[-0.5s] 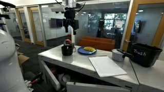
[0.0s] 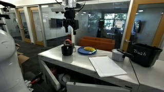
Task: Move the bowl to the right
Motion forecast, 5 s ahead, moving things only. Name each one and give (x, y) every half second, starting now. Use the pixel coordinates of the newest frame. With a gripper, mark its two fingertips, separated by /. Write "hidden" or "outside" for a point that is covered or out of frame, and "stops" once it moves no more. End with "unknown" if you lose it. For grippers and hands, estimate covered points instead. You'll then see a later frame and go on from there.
gripper: (75, 34)/(68, 33) (75, 34)/(68, 32) (79, 32)/(72, 31) (83, 34)/(76, 33) (81, 39)/(74, 38) (80, 43)/(72, 42) (80, 47)/(72, 46) (74, 48)/(67, 47) (73, 52)/(67, 51) (71, 52)/(69, 52) (73, 47)/(72, 47)

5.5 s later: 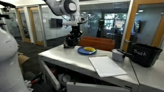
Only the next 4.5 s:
black bowl with handle: (72, 41) (84, 44) (90, 45) (89, 48) (88, 51) (87, 53) (86, 55) stops
gripper: (77, 41)/(77, 41) (90, 45)/(89, 45) (96, 46)/(95, 46) (94, 50)/(93, 49) (93, 52)/(92, 52) (92, 54)/(91, 54) (91, 56)/(91, 56) (92, 57)/(89, 55) stops

